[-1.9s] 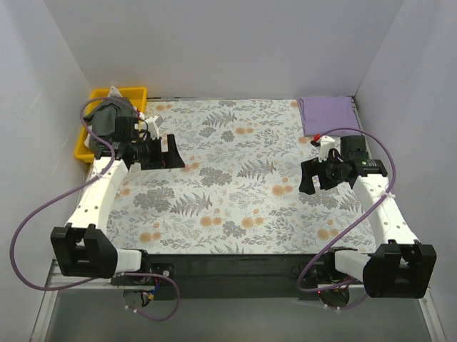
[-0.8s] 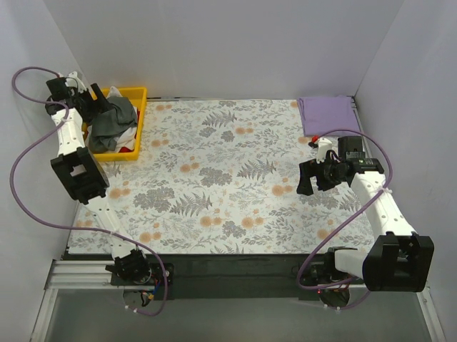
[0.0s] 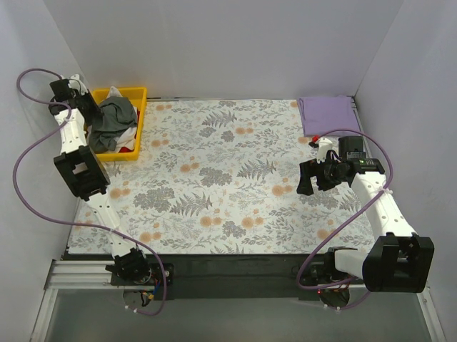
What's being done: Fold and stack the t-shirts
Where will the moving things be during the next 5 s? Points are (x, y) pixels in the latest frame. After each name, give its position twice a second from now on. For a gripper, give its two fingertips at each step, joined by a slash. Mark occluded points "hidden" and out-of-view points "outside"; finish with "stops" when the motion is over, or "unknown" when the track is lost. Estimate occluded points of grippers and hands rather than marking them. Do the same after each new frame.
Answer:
dark grey t-shirt: (112, 123) (107, 104) (190, 149) (252, 186) (255, 192) (255, 192) (255, 192) (255, 192) (255, 192) (256, 192) (269, 179)
robot's left gripper: (102, 113)/(103, 113) (112, 57)/(113, 57) (159, 15)/(160, 16) (162, 145)/(174, 145) (189, 184)/(196, 189) (191, 191)/(199, 198) (185, 184)/(195, 188) (143, 169)/(154, 164) (140, 173)/(150, 167) (141, 173)/(151, 168) (151, 169)/(160, 166)
robot's right gripper: (298, 190)/(316, 183) (297, 190)/(316, 183) (298, 189)/(317, 182) (301, 182)/(319, 173) (303, 192)/(315, 183) (305, 184)/(316, 174) (273, 161)/(282, 148) (192, 180)/(196, 167) (180, 194)/(183, 181) (180, 186)/(181, 185) (224, 126)/(224, 126)

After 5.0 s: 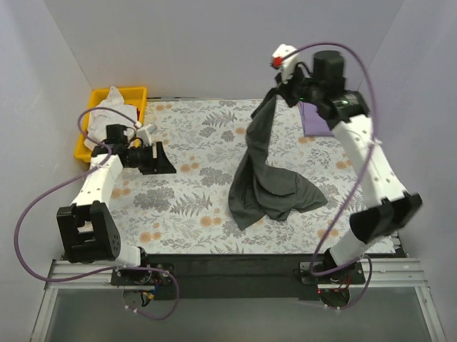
dark grey t-shirt: (269, 179) (287, 182) (289, 181) (289, 180) (290, 177) (288, 177) (288, 177) (288, 177) (261, 149) (249, 98) (256, 107)
robot's left gripper: (166, 171)/(176, 170) (210, 187)/(218, 193) (225, 200)/(230, 205) (232, 204)/(232, 204) (221, 186)/(222, 187) (211, 201)/(213, 204) (212, 201)/(216, 207) (218, 203)/(219, 204) (182, 115)/(184, 116) (134, 37)/(136, 38) (102, 66)/(105, 67)
robot's right gripper: (270, 91)/(270, 91) (317, 129)/(317, 129) (322, 129)/(322, 129) (325, 125)/(325, 125) (326, 120)/(326, 120) (324, 120)/(324, 120) (323, 122)/(323, 122) (325, 122)/(325, 122) (334, 90)/(334, 90) (368, 32)/(368, 32) (415, 49)/(415, 49)

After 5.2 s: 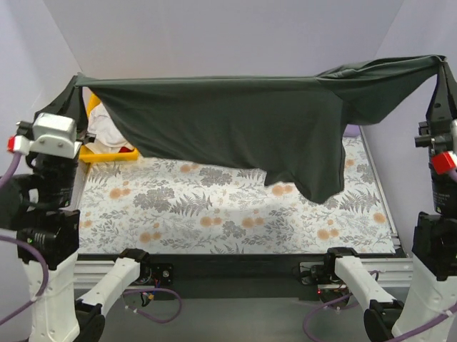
dark grey t-shirt: (261, 120) (240, 181) (238, 215) (238, 205) (239, 199) (238, 204) (237, 209) stops
robot's left gripper: (76, 72)/(80, 73) (114, 98)/(117, 99) (168, 162)/(169, 163) (167, 144)/(169, 145) (169, 148)/(170, 149) (166, 152)/(167, 153) (163, 163)/(164, 164) (164, 167)/(164, 169) (159, 166)/(163, 175) (162, 152)/(169, 158) (165, 159)/(172, 165)
robot's right gripper: (443, 57)/(443, 57) (361, 78)/(361, 78) (303, 133)/(303, 133) (294, 114)/(294, 114) (293, 125)/(293, 125) (293, 144)/(293, 144) (293, 171)/(293, 171) (295, 180)/(295, 180) (301, 188)/(306, 171) (296, 165)/(302, 159) (303, 171)/(311, 168)

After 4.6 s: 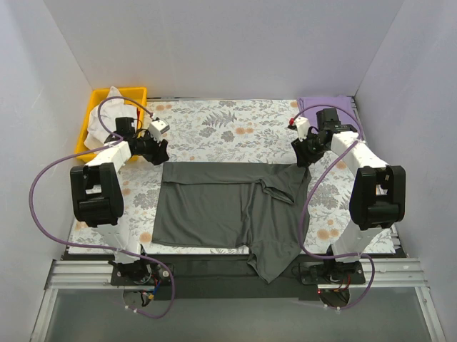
dark grey t-shirt: (237, 210) (237, 210) (237, 210) (237, 211) (240, 203) (243, 189) stops
robot's left gripper: (162, 152)/(169, 158) (165, 159)/(173, 165) (165, 160)/(173, 166) (167, 164)/(168, 165) (167, 164)/(168, 165) (167, 149)/(169, 150) (164, 150)/(171, 153) (163, 154)/(171, 157) (156, 140)/(164, 141) (172, 154)/(178, 158) (180, 164)/(184, 169)
robot's right gripper: (298, 165)/(305, 160) (302, 172)/(309, 169) (299, 169)/(304, 168) (308, 171)/(308, 171) (311, 175)/(311, 175) (309, 146)/(309, 146) (307, 148)/(314, 145) (286, 165)/(293, 161) (288, 168)/(294, 164) (286, 167)/(292, 161) (291, 168)/(295, 164)

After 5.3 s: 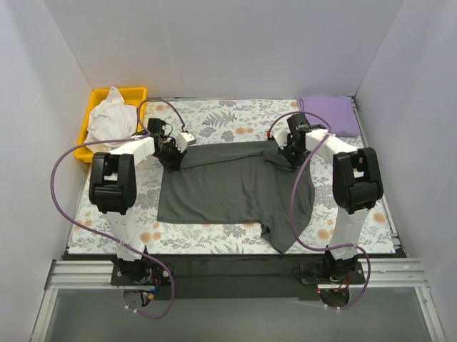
robot's left gripper: (178, 167)/(179, 169) (177, 167)/(178, 168) (174, 166)/(175, 167) (173, 168)/(174, 169) (171, 168)/(176, 174) (171, 172)/(176, 181) (171, 195)/(175, 204) (170, 199)/(174, 208) (167, 216)/(169, 224) (163, 221)/(164, 227) (163, 220)/(163, 222)
robot's right gripper: (294, 167)/(294, 167) (296, 165)/(296, 165) (298, 170)/(298, 170) (299, 169)/(299, 169) (295, 177)/(302, 167) (301, 200)/(305, 189) (305, 242)/(303, 230) (301, 236)/(299, 226) (299, 227)/(299, 227) (301, 229)/(301, 229) (303, 223)/(303, 223)

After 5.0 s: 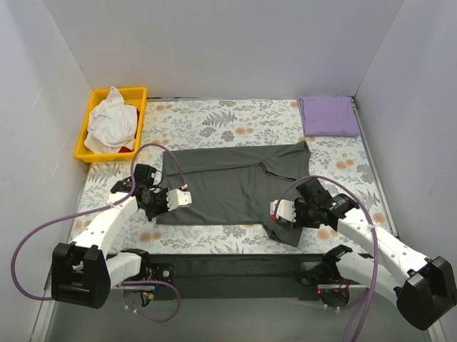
dark grey t-shirt: (241, 188) (239, 186) (239, 186) (239, 183) (238, 177) (237, 174) stops
robot's left gripper: (165, 213)/(165, 215) (165, 211)/(166, 218) (164, 219)/(164, 224) (164, 214)/(164, 216) (166, 195)/(167, 196) (167, 182)/(167, 183) (166, 180)/(167, 181) (166, 178)/(166, 180) (165, 179)/(166, 180) (166, 175)/(167, 179) (208, 156)/(212, 166)
robot's right gripper: (303, 220)/(303, 220) (305, 209)/(305, 209) (304, 210)/(304, 210) (306, 203)/(306, 203) (306, 184)/(306, 184) (301, 172)/(301, 172) (299, 168)/(299, 168) (299, 171)/(299, 171) (300, 169)/(300, 169) (299, 168)/(299, 168) (307, 161)/(310, 157)

